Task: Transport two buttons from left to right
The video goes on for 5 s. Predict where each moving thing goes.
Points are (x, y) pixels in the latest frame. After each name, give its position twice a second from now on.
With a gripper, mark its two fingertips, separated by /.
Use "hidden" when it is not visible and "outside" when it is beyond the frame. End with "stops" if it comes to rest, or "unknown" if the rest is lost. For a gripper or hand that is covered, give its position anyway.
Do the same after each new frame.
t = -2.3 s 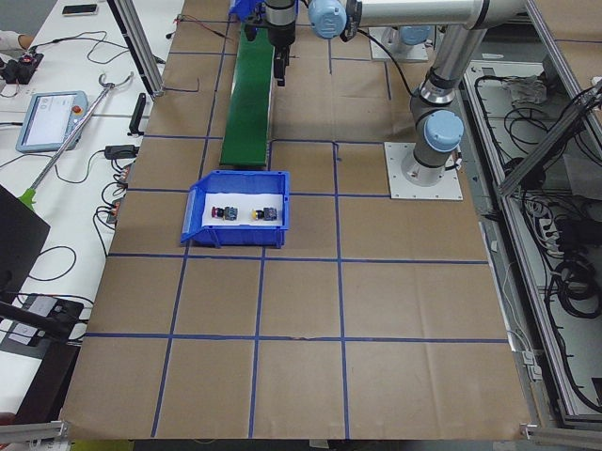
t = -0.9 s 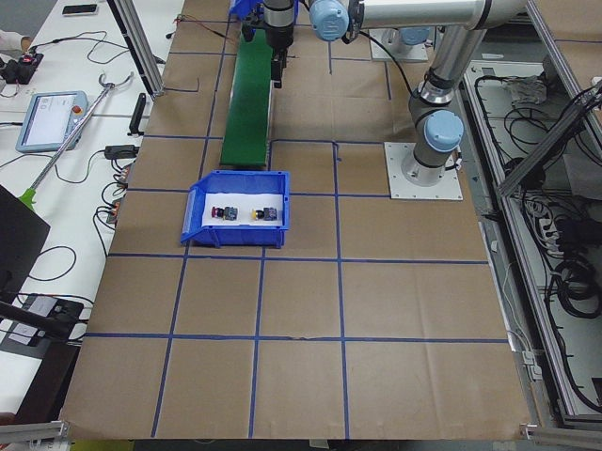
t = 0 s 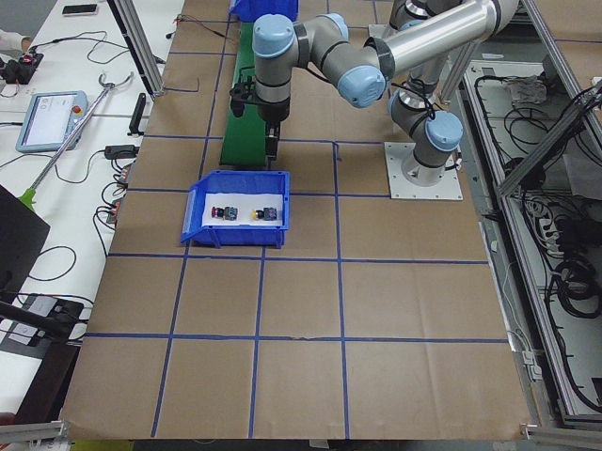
yellow push button: (264, 214) (264, 214) (264, 214) (264, 214) (264, 215) (264, 215) (260, 208) (253, 194) (246, 178) (246, 156) (246, 135)
robot's left gripper: (272, 160)/(275, 135) (263, 184)/(266, 158) (255, 204)/(258, 180) (259, 219)/(262, 195) (267, 224)/(269, 201) (268, 224)/(269, 207) (265, 217)/(265, 207) (260, 203)/(261, 192) (251, 184)/(253, 173) (243, 140)/(246, 130) (251, 119)/(253, 111)

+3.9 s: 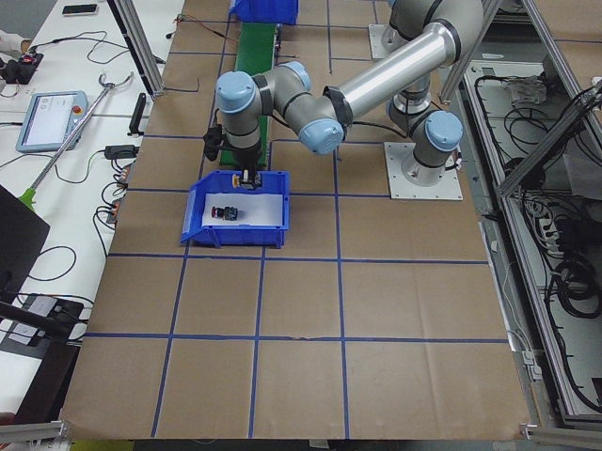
yellow push button: (246, 180) (246, 159) (246, 137) (246, 118) (246, 119) (246, 120) (247, 121) (247, 117) hidden hidden (248, 102)
robot's left gripper: (253, 188)/(254, 177) (243, 146)/(246, 136) (250, 118)/(252, 110) (249, 131)/(251, 123) (249, 134)/(251, 124) (245, 125)/(246, 107) (250, 108)/(251, 89) (241, 122)/(243, 102) (239, 163)/(241, 140) (236, 196)/(239, 172) (231, 210)/(234, 186)
robot's right gripper: outside outside outside outside outside outside outside (274, 2)/outside (265, 16)/(266, 4) (258, 29)/(260, 17) (258, 29)/(259, 18)

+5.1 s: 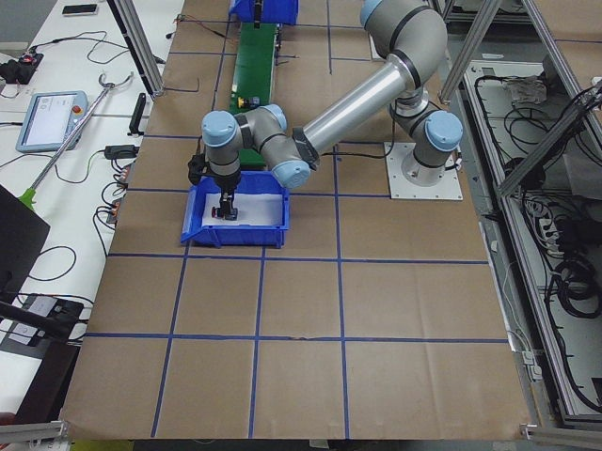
yellow push button: (248, 102) (249, 99) (249, 95) (249, 91) hidden hidden (251, 78) hidden hidden hidden hidden
red push button: (224, 213) (224, 212) (224, 211) (224, 209) (229, 191) (234, 173) (239, 135) (241, 119) (240, 126) (239, 132) (241, 139)
robot's left gripper: (230, 212)/(234, 189) (229, 223)/(232, 200) (228, 220)/(230, 207) (229, 214)/(230, 204) (235, 196)/(236, 186) (240, 178)/(241, 168) (243, 138)/(244, 129) (249, 113)/(250, 104) (249, 120)/(250, 112) (244, 137)/(245, 129) (245, 145)/(245, 137)
robot's right gripper: (258, 29)/(259, 18) (258, 28)/(260, 16) (258, 28)/(260, 16) (258, 28)/(260, 16) (258, 27)/(260, 16) (259, 28)/(260, 17) (258, 29)/(260, 17) (259, 30)/(260, 18) (259, 33)/(261, 21) (259, 40)/(260, 29) (255, 44)/(258, 34)

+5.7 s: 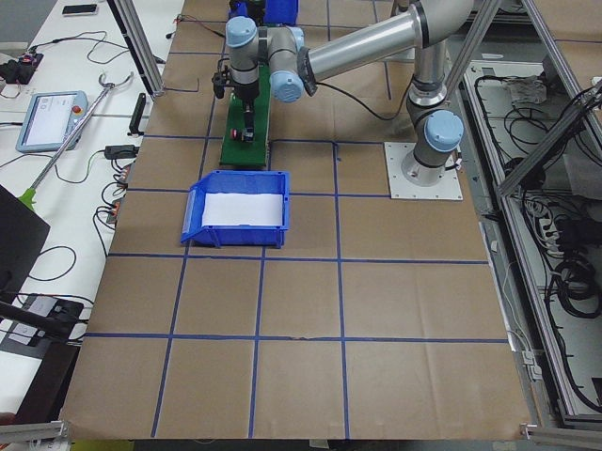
yellow push button: hidden (254, 54) (253, 52) (252, 46) (252, 41) hidden hidden hidden hidden hidden hidden
red push button: (242, 135) (242, 130) (243, 125) (244, 120) (244, 116) (245, 111) (245, 108) (246, 103) (246, 99) (247, 95) (248, 91)
robot's left gripper: (250, 133)/(250, 115) (274, 104)/(272, 84) (299, 93)/(296, 73) (294, 86)/(292, 68) (289, 83)/(287, 64) (284, 84)/(282, 65) stops
robot's right gripper: (255, 50)/(260, 41) (255, 53)/(260, 44) (256, 56)/(262, 47) (258, 58)/(262, 50) (260, 53)/(261, 48) (251, 27)/(252, 22) outside outside outside (280, 2)/outside (285, 9)/(284, 4)

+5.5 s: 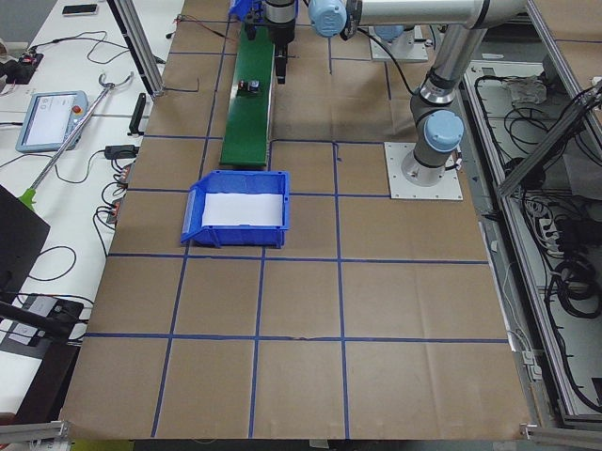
red push button: (248, 86) (249, 82) (249, 78) (250, 74) (250, 70) (251, 67) (251, 63) (251, 58) (250, 50) (249, 42) hidden
robot's right gripper: (285, 8)/(285, 1) outside outside outside (253, 24)/(255, 10) (257, 44)/(259, 30) (258, 55)/(260, 43) (257, 63)/(259, 52) (257, 65)/(259, 54) (255, 55)/(256, 49) (253, 13)/(254, 7)

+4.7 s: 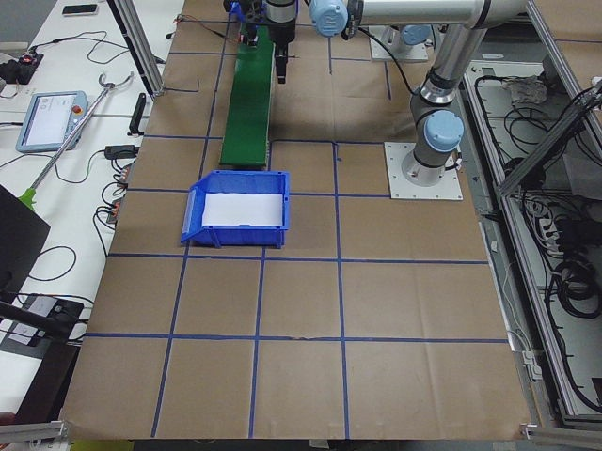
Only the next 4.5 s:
robot's right gripper: (252, 44)/(254, 39) outside outside outside (260, 5)/(261, 1) (258, 6)/(258, 0) outside outside outside outside

